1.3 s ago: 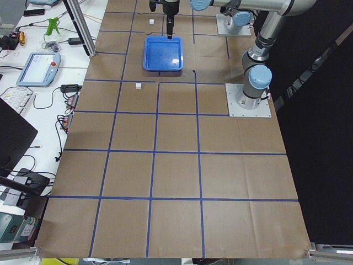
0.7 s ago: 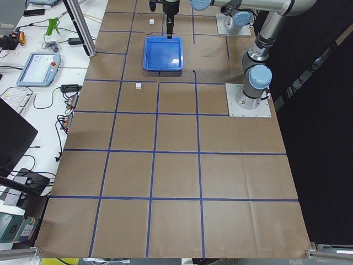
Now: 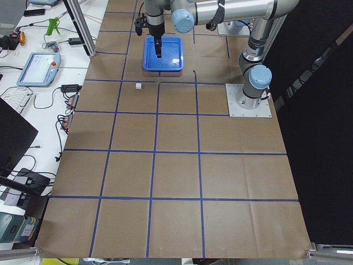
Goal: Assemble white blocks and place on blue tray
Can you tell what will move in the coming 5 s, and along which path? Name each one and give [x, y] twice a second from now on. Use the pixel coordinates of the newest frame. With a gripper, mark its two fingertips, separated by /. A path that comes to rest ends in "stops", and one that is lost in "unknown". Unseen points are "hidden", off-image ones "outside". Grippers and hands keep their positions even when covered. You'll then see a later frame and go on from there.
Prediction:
white block: [138, 86] [138, 86] [138, 86] [138, 86] [141, 76] [144, 66] [152, 60] [163, 55] [167, 54] stops
robot's left gripper: [159, 57]/[159, 45] [143, 79]/[144, 68] [138, 89]/[140, 78] [138, 91]/[139, 83] [137, 88]/[138, 84] [140, 73]/[141, 69] [151, 56]/[155, 54] [163, 54]/[168, 53] [166, 55]/[171, 55] [165, 54]/[173, 54] [160, 47]/[173, 47]
robot's right gripper: outside outside outside outside outside outside [157, 6]/[145, 5] [156, 16]/[145, 14] [156, 19]/[145, 17] [153, 20]/[147, 19] [152, 19]/[148, 18]

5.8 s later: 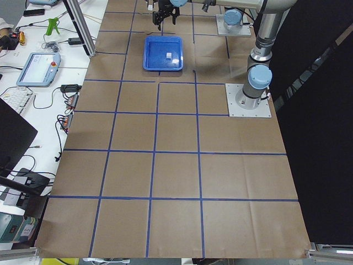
white block: [150, 7] [155, 17] [159, 28] [162, 38] [165, 47] [167, 49] [168, 51] stops
robot's right gripper: [152, 6]/[148, 5] [157, 13]/[153, 13] [162, 28]/[157, 28] [165, 42]/[160, 42] [166, 48]/[162, 47] [168, 49]/[163, 49] [169, 51]/[164, 50] stops

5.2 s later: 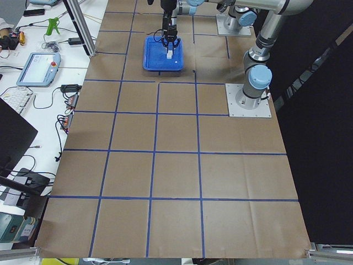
robot's right gripper: [171, 53]/[166, 52] [170, 53]/[166, 52] [170, 52]/[166, 52] [170, 52]/[166, 52] [170, 53]/[166, 52] [172, 52]/[164, 51] [173, 50]/[161, 48] [170, 43]/[158, 41] [168, 29]/[157, 26] [167, 12]/[160, 5] outside

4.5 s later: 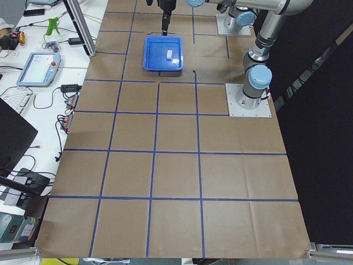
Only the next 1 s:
robot's right gripper: [167, 12]/[160, 5] outside outside

